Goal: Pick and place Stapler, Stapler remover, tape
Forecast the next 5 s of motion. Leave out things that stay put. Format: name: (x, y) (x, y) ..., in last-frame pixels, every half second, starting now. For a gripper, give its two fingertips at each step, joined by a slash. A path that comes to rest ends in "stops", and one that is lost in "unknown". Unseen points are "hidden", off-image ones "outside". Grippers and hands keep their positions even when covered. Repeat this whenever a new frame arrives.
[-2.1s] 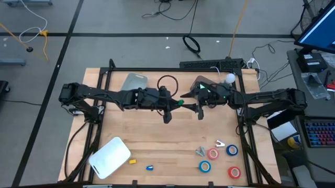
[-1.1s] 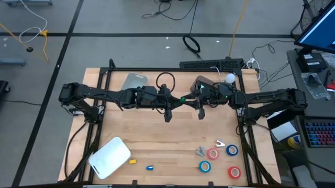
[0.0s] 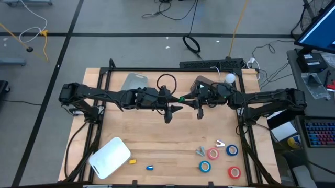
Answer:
green staple remover: (183, 99) (183, 98) (183, 96) (194, 96) (205, 97) stops
robot's left gripper: (181, 101)/(183, 107) (179, 101)/(181, 108) (172, 104)/(175, 110) (166, 104)/(169, 110) (166, 104)/(169, 109) (166, 104)/(169, 109) (166, 104)/(169, 109) (166, 104)/(169, 109) (162, 115)/(164, 121) (148, 147)/(147, 154) (149, 164)/(148, 171)
robot's right gripper: (181, 101)/(181, 98) (181, 100)/(181, 97) (181, 97)/(181, 94) (194, 89)/(195, 87) (199, 92)/(200, 90) (201, 96)/(202, 94) (200, 96)/(202, 94) (200, 96)/(202, 93) (201, 97)/(202, 94) (214, 98)/(214, 94) (214, 98)/(214, 94)

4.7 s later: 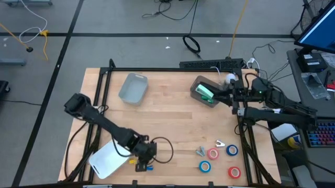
blue staple remover: (150, 168) hidden hidden hidden hidden hidden hidden (183, 115) (184, 114) (184, 113) (185, 111)
robot's left gripper: (149, 155)/(149, 162) (148, 165)/(148, 172) (148, 166)/(148, 173) (149, 165)/(149, 170) (151, 165)/(151, 167) (163, 147)/(164, 150) (181, 121)/(182, 123) (183, 116)/(184, 118) stops
robot's right gripper: (214, 98)/(214, 94) (214, 98)/(214, 95) (214, 98)/(214, 95) (214, 98)/(214, 95) (214, 98)/(214, 95) (207, 109)/(206, 106) (200, 118)/(197, 113) (187, 116)/(185, 109) (183, 115)/(181, 109) stops

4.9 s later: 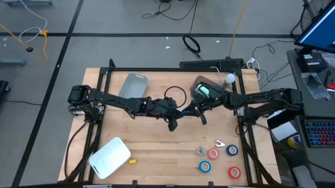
blue staple remover: (184, 113) (188, 104) (192, 96) (197, 91) (197, 92) hidden hidden (195, 93) stops
robot's left gripper: (183, 114)/(184, 117) (178, 114)/(181, 120) (162, 115)/(166, 121) (162, 113)/(165, 119) (162, 113)/(165, 119) (162, 113)/(165, 119) (162, 113)/(165, 119) (161, 113)/(164, 120) (145, 139)/(145, 147) (144, 155)/(143, 163) (141, 158)/(139, 166)
robot's right gripper: (182, 113)/(182, 111) (182, 109)/(182, 107) (190, 96)/(190, 94) (197, 90)/(198, 88) (196, 93)/(197, 92) (194, 94)/(195, 92) (193, 94)/(195, 91) (193, 91)/(195, 88) (197, 87)/(199, 84) (199, 86)/(201, 82) (197, 88)/(199, 84)

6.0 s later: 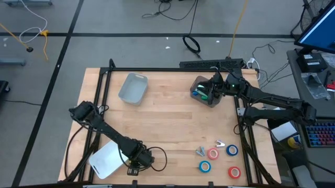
robot's left gripper: (135, 157)/(134, 165) (133, 158)/(133, 165) (132, 160)/(132, 166) (134, 160)/(134, 162) (148, 147)/(148, 149) (173, 119)/(174, 121) (186, 96)/(186, 98) stops
robot's right gripper: (197, 87)/(198, 84) (196, 88)/(197, 84) (196, 88)/(197, 84) (196, 88)/(197, 84) (196, 88)/(197, 84) (196, 98)/(195, 94) (189, 104)/(188, 98) (186, 103)/(184, 95) (185, 102)/(183, 94) (181, 100)/(179, 94) (181, 99)/(180, 97)

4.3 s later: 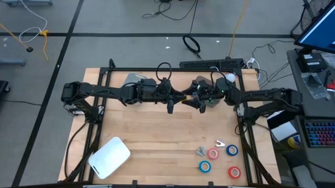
yellow staple remover: (186, 98) (185, 97) (185, 95) (184, 93) (193, 89) (199, 87) (198, 89) (198, 94) stops
robot's left gripper: (186, 95)/(187, 97) (186, 95)/(187, 97) (186, 94)/(187, 96) (182, 83)/(184, 88) (171, 88)/(174, 92) (170, 88)/(174, 93) (169, 88)/(174, 93) (169, 88)/(174, 93) (170, 88)/(173, 93) (169, 89)/(173, 95) (170, 93)/(174, 99)
robot's right gripper: (182, 101)/(180, 93) (181, 100)/(179, 96) (180, 99)/(180, 97) (181, 96)/(181, 94) (193, 86)/(194, 85) (196, 91)/(197, 90) (196, 94)/(197, 93) (195, 94)/(197, 92) (196, 89)/(197, 87) (207, 110)/(207, 110) (223, 126)/(223, 125)

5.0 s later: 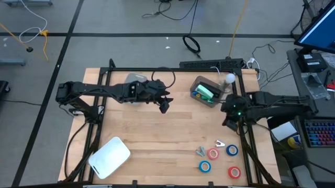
robot's left gripper: (170, 93)/(174, 99) (170, 99)/(173, 105) (168, 102)/(171, 108) (168, 105)/(171, 112) (165, 106)/(168, 113) stops
robot's right gripper: (223, 126)/(223, 125) (224, 136)/(225, 133) (222, 139)/(224, 136) (226, 143)/(228, 141) (226, 145)/(229, 143) (219, 140)/(221, 138) (225, 143)/(228, 139) (230, 153)/(233, 149) stops

